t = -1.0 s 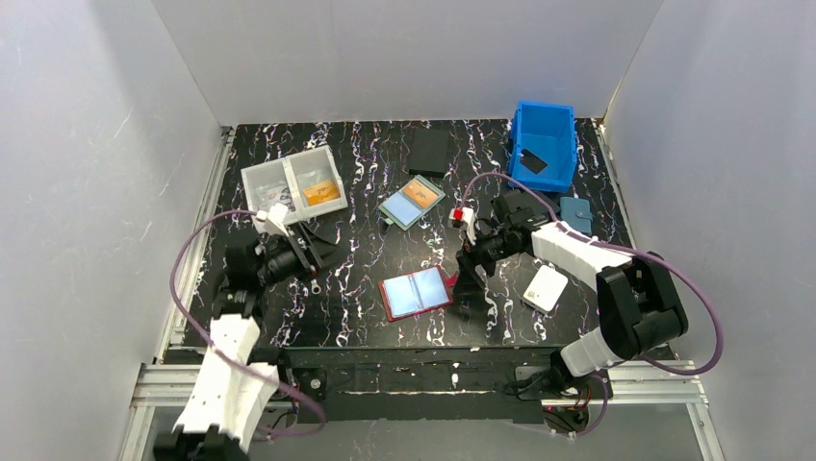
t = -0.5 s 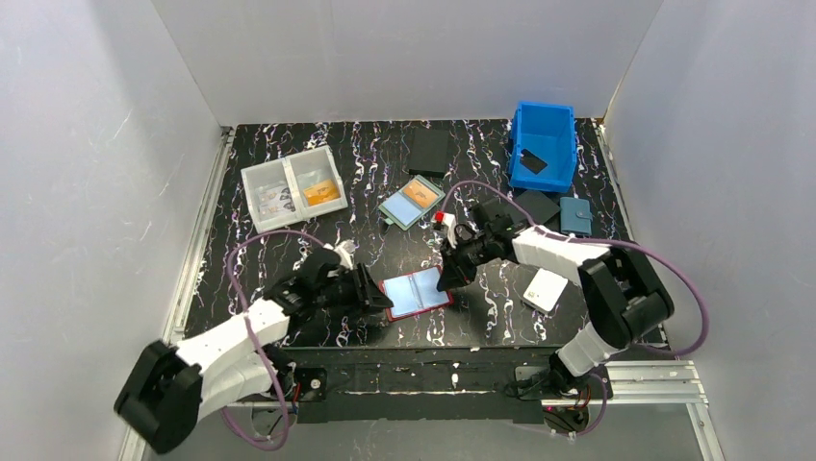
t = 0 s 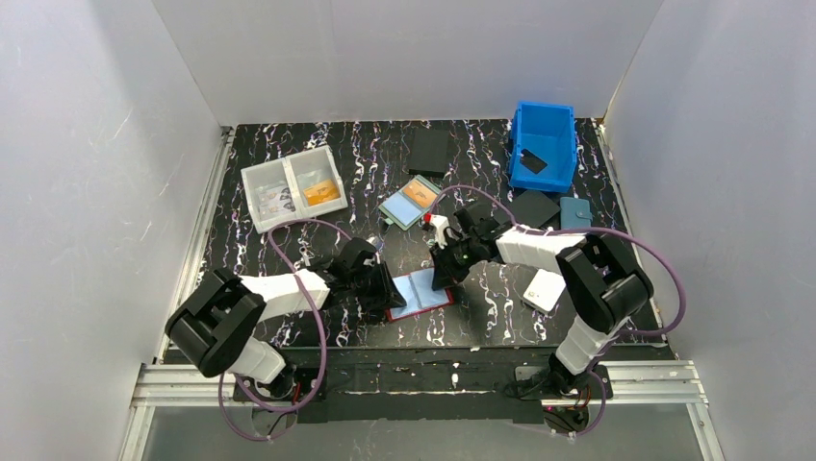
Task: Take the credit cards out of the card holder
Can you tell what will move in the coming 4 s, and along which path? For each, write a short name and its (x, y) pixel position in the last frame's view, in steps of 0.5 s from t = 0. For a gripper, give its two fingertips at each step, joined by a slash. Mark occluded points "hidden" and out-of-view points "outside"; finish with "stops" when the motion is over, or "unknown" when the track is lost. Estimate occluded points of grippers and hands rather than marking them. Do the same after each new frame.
robot's left gripper: (402, 303)/(404, 302) (407, 301)/(409, 301) (407, 302)/(409, 301) (407, 302)/(409, 300) (386, 284)/(394, 281) (322, 264)/(352, 264) (295, 238)/(336, 237) (303, 230)/(341, 227) (305, 232)/(341, 229)
robot's right gripper: (433, 288)/(434, 287) (417, 303)/(420, 299) (436, 285)/(437, 282) (424, 310)/(425, 305) (451, 281)/(451, 260) (507, 235)/(526, 212) (537, 179)/(571, 169) (556, 160)/(594, 161) (563, 162)/(603, 163)

